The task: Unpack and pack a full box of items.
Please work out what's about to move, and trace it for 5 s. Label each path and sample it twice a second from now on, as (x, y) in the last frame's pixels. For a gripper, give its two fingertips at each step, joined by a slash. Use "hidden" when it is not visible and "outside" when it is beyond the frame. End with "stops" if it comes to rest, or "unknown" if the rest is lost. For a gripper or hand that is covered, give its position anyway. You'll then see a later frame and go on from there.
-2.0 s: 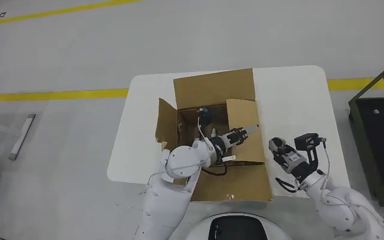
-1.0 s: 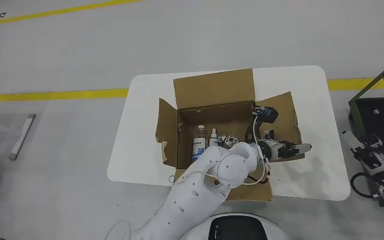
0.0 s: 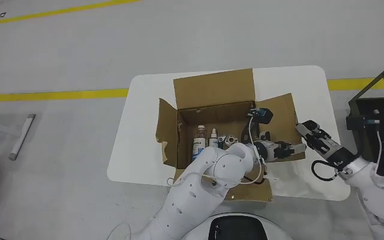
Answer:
cardboard box: (222, 134) (224, 134) (239, 136) (246, 136) stops
clear bottle with blue and white label: (199, 144) (200, 144) hidden (218, 141) hidden hidden (215, 141) hidden hidden hidden hidden
white spray bottle: (214, 145) (215, 145) hidden (230, 145) stops
round metal flange: (232, 141) hidden (247, 142) stops
green-handled adjustable wrench: (221, 151) (223, 151) (232, 150) (237, 149) stops
robot's left gripper: (267, 138)/(308, 149) (257, 134)/(297, 141) (231, 122)/(269, 129) (231, 123)/(269, 129) (217, 118)/(254, 130) (209, 126)/(244, 137) (212, 130)/(246, 141) (201, 136)/(232, 144) (203, 139)/(226, 144) (200, 139)/(228, 146) (205, 142)/(220, 146)
robot's right gripper: (294, 125)/(301, 125) (293, 127)/(293, 127) (311, 131)/(311, 131) (319, 135)/(319, 135) (317, 136)/(317, 136) (318, 138)/(318, 138) (316, 139)/(316, 139) (315, 140)/(315, 140) stops

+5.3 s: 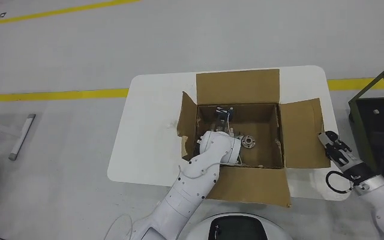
cardboard box: (245, 136) (256, 134) stops
clear bottle with blue and white label: (219, 139) (220, 131) (205, 116) (190, 118) (181, 119) hidden hidden (151, 157) stops
white spray bottle: (232, 145) (241, 146) stops
round metal flange: (248, 142) (257, 141) stops
green-handled adjustable wrench: (238, 149) (248, 150) stops
robot's left gripper: (212, 136)/(227, 141) (213, 120)/(230, 125) (197, 100)/(216, 104) (170, 107)/(189, 109) (157, 101)/(176, 102) (138, 115)/(156, 117) (144, 147)/(159, 150) (153, 153)/(168, 156) (145, 149)/(176, 155) (144, 146)/(177, 151) (144, 146)/(177, 151)
robot's right gripper: (318, 133)/(318, 133) (333, 124)/(338, 124) (359, 115)/(382, 118) (355, 111)/(379, 107) (343, 109)/(355, 106) (335, 117)/(358, 112) (330, 117)/(353, 111) (330, 117)/(353, 112) (314, 116)/(340, 105) (270, 120)/(271, 120) (276, 117)/(276, 117)

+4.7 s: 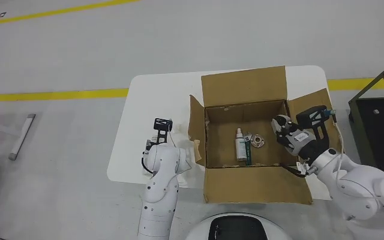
white spray bottle: (241, 146) (241, 146) (241, 146) (241, 146) (241, 146) (241, 146) (241, 146) (238, 139) (234, 131) (236, 124) (247, 114)
robot's right gripper: (270, 121)/(270, 120) (260, 127)/(260, 126) (244, 129)/(244, 129) (244, 130)/(244, 130) (241, 135)/(242, 134) (235, 141)/(248, 138) (230, 144)/(246, 140) (229, 145)/(245, 141) (231, 140)/(238, 139) (234, 115)/(239, 117) (238, 113)/(240, 115)

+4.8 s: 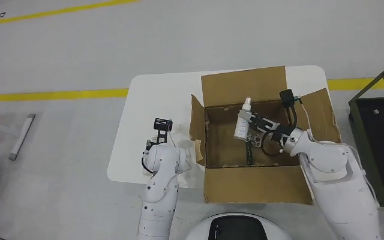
white spray bottle: (244, 120) (253, 105) (382, 98) (368, 156) (331, 170) (322, 171) (322, 171) (322, 171) (322, 171) hidden (322, 171)
robot's right gripper: (238, 113)/(240, 115) (248, 99)/(250, 100) outside (359, 151)/(370, 152) (323, 164)/(332, 163) (313, 165)/(330, 164) (315, 160)/(339, 160) (379, 105)/(380, 105) (272, 110)/(272, 110) (251, 127)/(252, 126) (258, 134)/(258, 133)

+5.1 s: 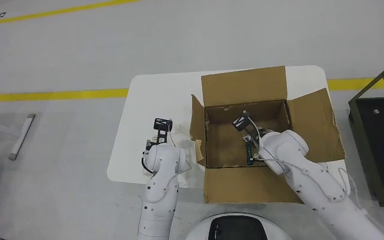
round metal flange: (257, 141) hidden hidden hidden hidden hidden hidden (238, 129) (241, 121) (309, 86) (368, 131)
robot's right gripper: (257, 135)/(257, 135) (251, 140)/(263, 132) (249, 143)/(264, 134) (250, 143)/(264, 134) (250, 143)/(264, 134) (252, 143)/(260, 137) (248, 136)/(252, 134) (238, 125)/(240, 125) (237, 126)/(238, 126) (312, 83)/(312, 83) (367, 126)/(373, 127)

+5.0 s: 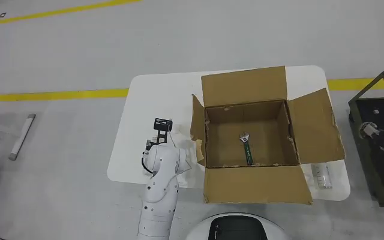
round metal flange: (368, 131) (353, 145) (338, 158) (332, 164) (332, 164) (332, 164) hidden hidden (332, 164) stops
robot's right gripper: (367, 126)/(373, 127) (342, 150)/(348, 149) (331, 158)/(337, 157) (324, 160)/(340, 160) (341, 141)/(366, 142) (315, 107)/(316, 107) (254, 123)/(254, 123) (253, 125)/(254, 125) (250, 140)/(254, 138) (244, 145)/(257, 141) (243, 147)/(257, 143)

